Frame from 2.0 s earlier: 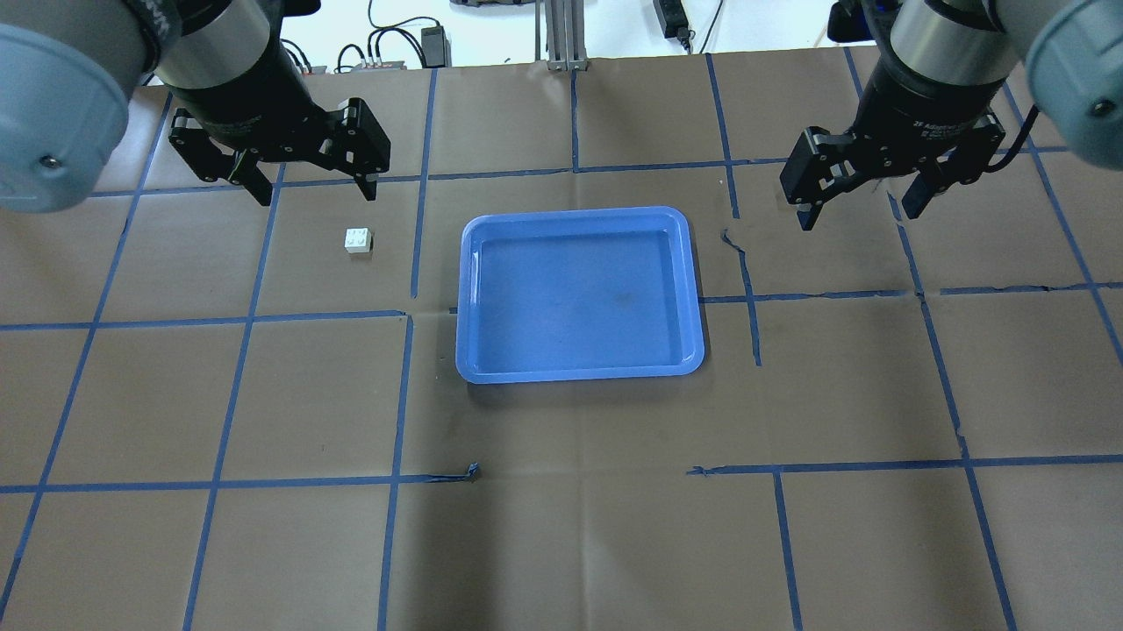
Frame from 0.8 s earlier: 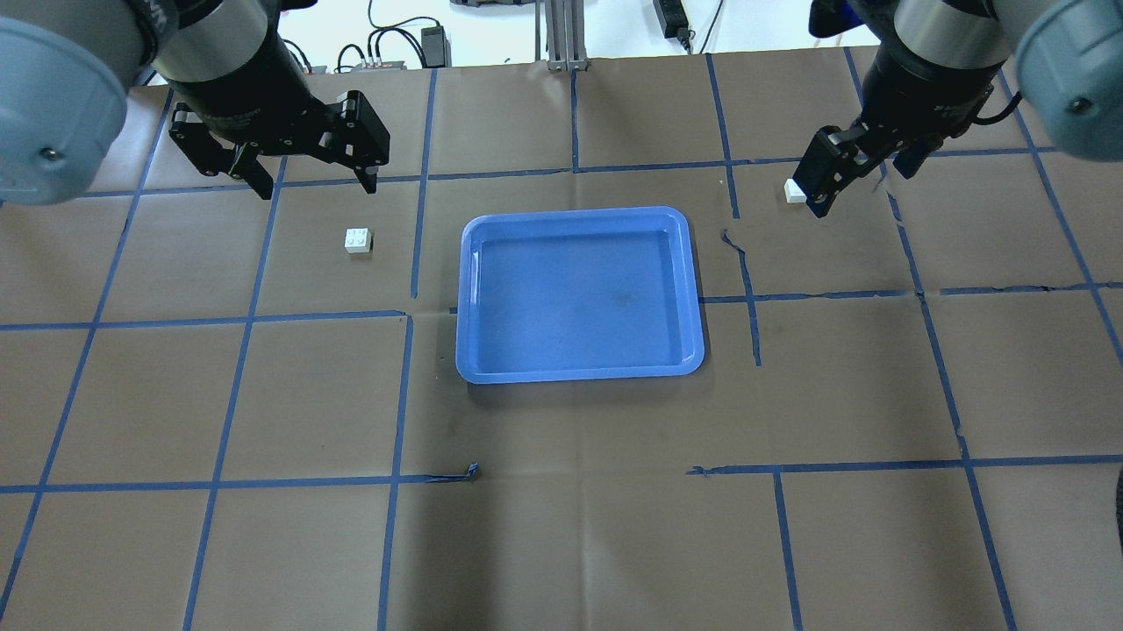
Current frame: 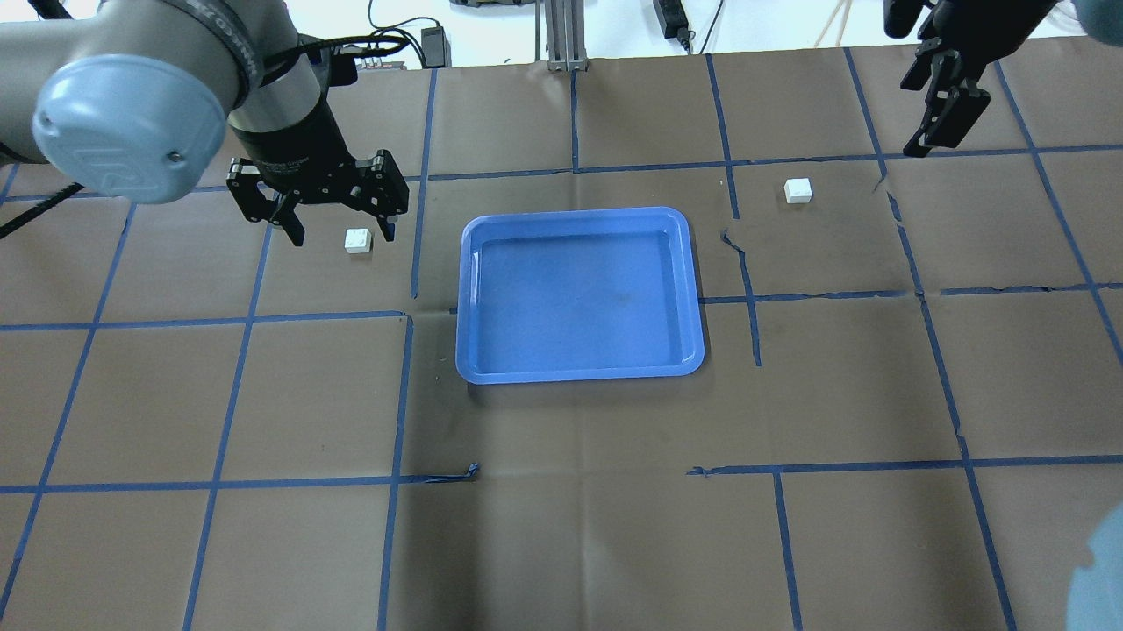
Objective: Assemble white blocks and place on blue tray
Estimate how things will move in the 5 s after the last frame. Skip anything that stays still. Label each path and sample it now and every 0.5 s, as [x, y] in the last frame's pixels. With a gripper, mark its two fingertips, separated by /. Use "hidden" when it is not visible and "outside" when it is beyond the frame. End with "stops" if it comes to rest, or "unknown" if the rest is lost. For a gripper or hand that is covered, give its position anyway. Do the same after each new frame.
white block: [358, 240] hidden [358, 240] [358, 240] [358, 240] [358, 240] [359, 237] [365, 228] [410, 210] hidden hidden
robot's left gripper: [304, 238]/[386, 233] [312, 275]/[384, 268] [275, 276]/[340, 270] [276, 229]/[336, 223] [330, 218]/[384, 214] [329, 236]/[383, 239] [339, 240]/[375, 242] [357, 229]/[377, 230] [403, 206]/[423, 214] [494, 216]/[508, 233] [549, 257]/[557, 277]
robot's right gripper: [911, 151]/[910, 89] [908, 78]/[893, 22] [876, 123]/[854, 73] [841, 181]/[826, 135] [826, 198]/[814, 152] [815, 205]/[804, 159] [807, 206]/[797, 159] [803, 204]/[794, 164] [805, 208]/[796, 171] [801, 203]/[796, 180] [802, 196]/[798, 177]

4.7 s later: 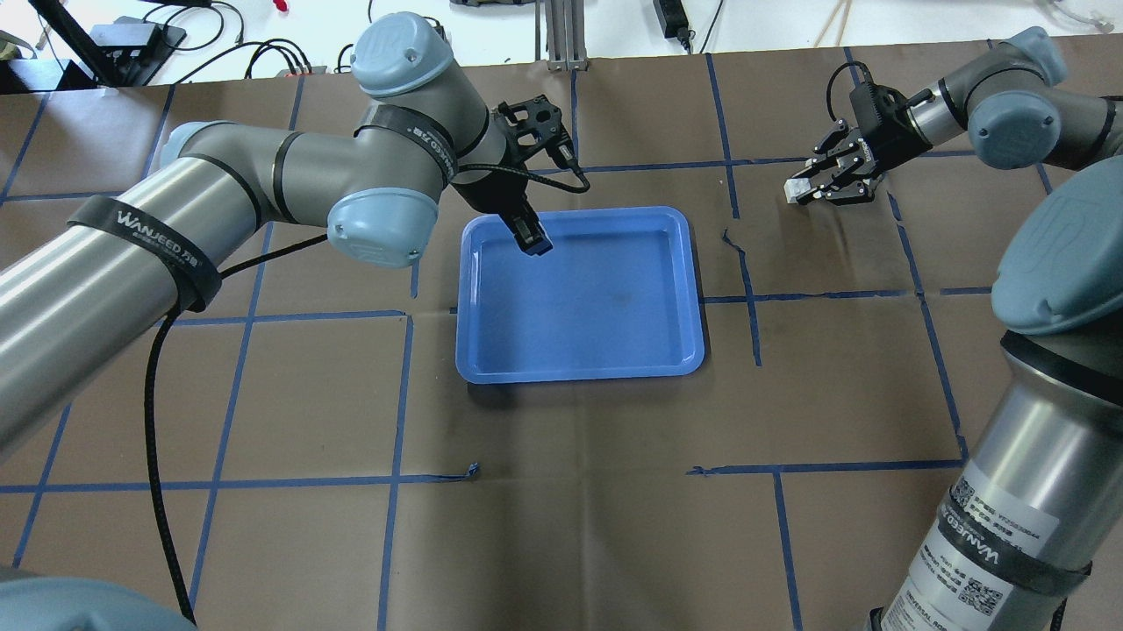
white block: [797, 189] [803, 183] [810, 176] [804, 201] [792, 244] [786, 254] [784, 254] [731, 249] [678, 267] [625, 286] [586, 301]
robot's left gripper: [530, 229]/[540, 248] [549, 272]/[556, 292] [555, 288]/[559, 308] [554, 300]/[557, 320] [558, 304]/[561, 324] [563, 282]/[572, 327] [524, 219]/[554, 269] [391, 175]/[445, 209] [332, 193]/[408, 198] [292, 225]/[378, 216] [286, 270]/[376, 253]
robot's right gripper: [801, 201]/[796, 181] [805, 188]/[801, 170] [816, 173]/[813, 153] [803, 226]/[799, 203] [792, 258]/[789, 235] [787, 268]/[784, 244] [785, 268]/[781, 245] [732, 262]/[730, 239] [631, 271]/[631, 248] [589, 299]/[589, 277] [586, 314]/[586, 292]

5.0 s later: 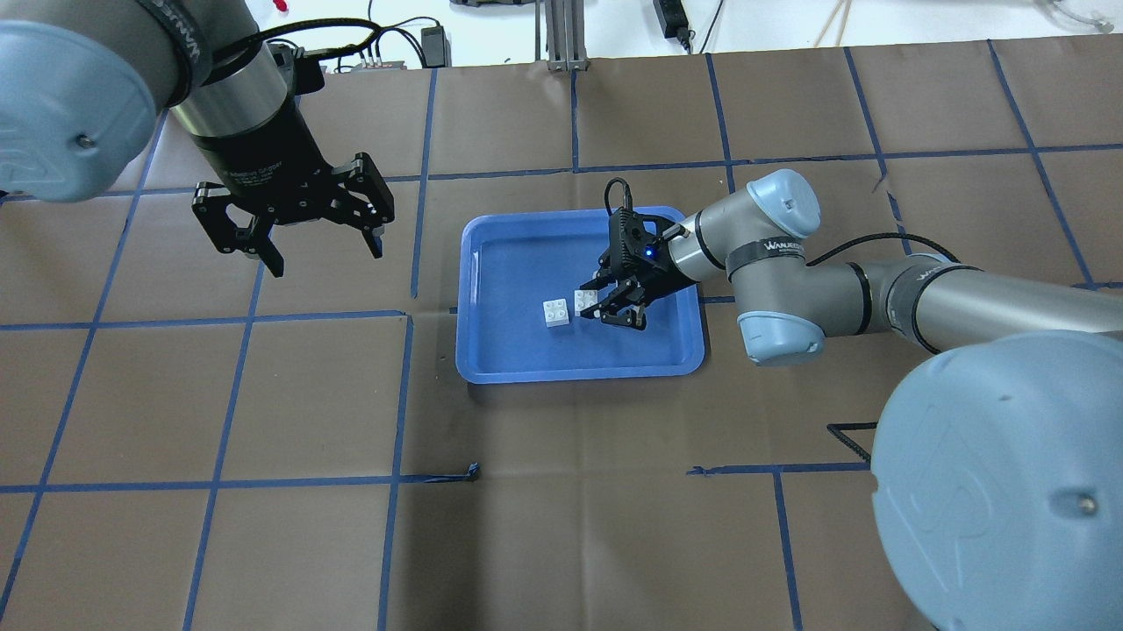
white block: [586, 301] [583, 310] [579, 314] [578, 311] [577, 309] [577, 311] [574, 313] stops
robot's left gripper: [287, 267]/[376, 249] [287, 221]/[377, 203] [282, 205]/[373, 188] [278, 209]/[370, 194] [271, 210]/[364, 202] stops
robot's right gripper: [586, 315]/[586, 293] [583, 323]/[583, 302] [579, 326]/[579, 305] [577, 321]/[578, 300] [577, 320]/[578, 299] [577, 323]/[578, 302] [574, 327]/[576, 306] stops

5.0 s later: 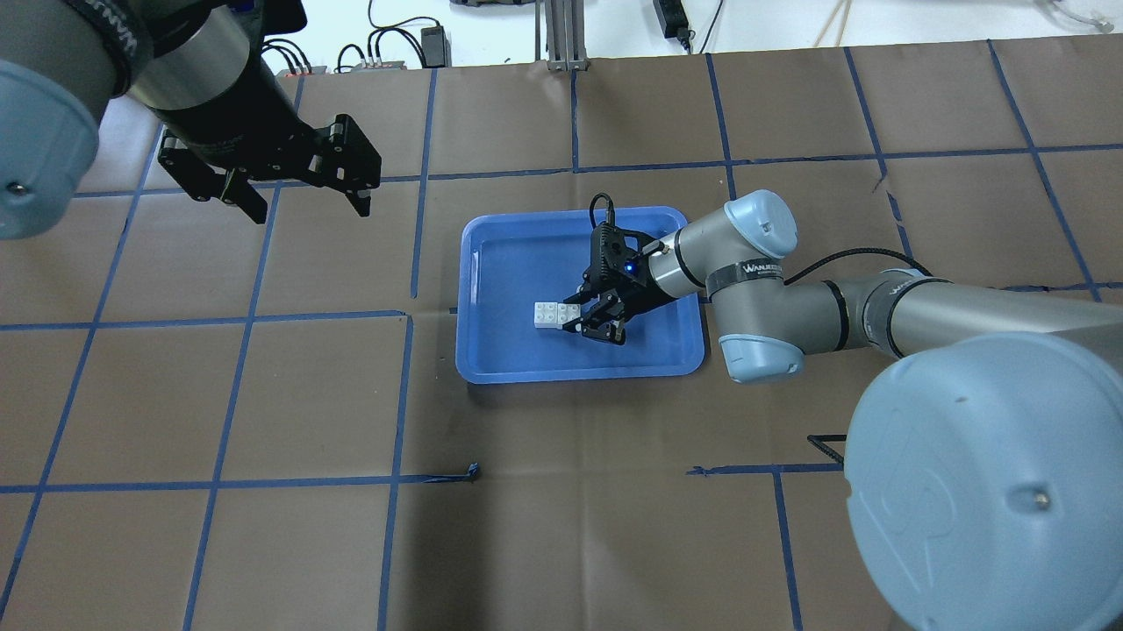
robot's right gripper: [569, 328]/[569, 307] [569, 327]/[570, 306] [569, 328]/[570, 306] [569, 331]/[571, 300] [572, 320]/[579, 268] [591, 297]/[609, 250] [634, 277]/[675, 245] [717, 245]/[781, 232] [793, 212]/[882, 212] [790, 215]/[888, 222] [795, 203]/[893, 209]

